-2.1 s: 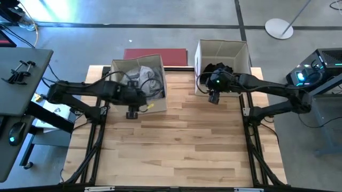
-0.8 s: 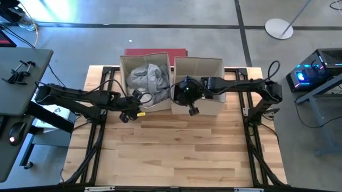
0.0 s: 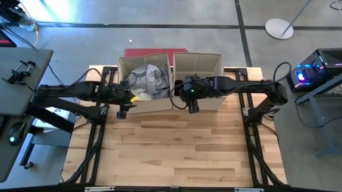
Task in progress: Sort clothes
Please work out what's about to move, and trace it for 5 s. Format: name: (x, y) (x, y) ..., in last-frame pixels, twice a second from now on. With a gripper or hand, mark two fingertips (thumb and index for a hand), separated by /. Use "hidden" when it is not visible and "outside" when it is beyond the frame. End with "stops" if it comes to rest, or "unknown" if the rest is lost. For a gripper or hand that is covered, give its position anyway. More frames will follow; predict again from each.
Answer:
robot's left gripper: (138, 97)/(137, 105) (119, 105)/(119, 111) (129, 91)/(130, 95) (132, 96)/(133, 99) (128, 100)/(128, 104) (136, 118)/(136, 118) (139, 108)/(139, 108) (137, 119)/(137, 119) (134, 117)/(134, 117) (131, 114)/(131, 114) (133, 119)/(133, 119)
robot's right gripper: (182, 100)/(182, 92) (196, 116)/(196, 108) (199, 104)/(201, 97) (195, 111)/(197, 104) (212, 113)/(213, 108) (219, 122)/(219, 122) (228, 111)/(228, 111) (225, 114)/(225, 114) (218, 121)/(218, 121) stops

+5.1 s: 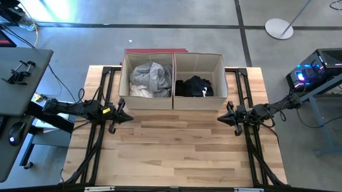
robot's right gripper: (217, 119)/(217, 119) (215, 111)/(215, 111) (213, 110)/(213, 110) (212, 111)/(212, 111) (218, 111)/(218, 111) (216, 114)/(216, 114) stops

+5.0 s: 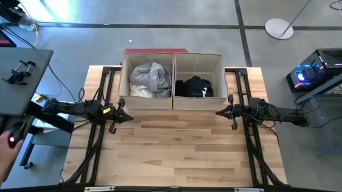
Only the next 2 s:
human hand: (3, 139)/(10, 131) (6, 131)/(13, 122) stops

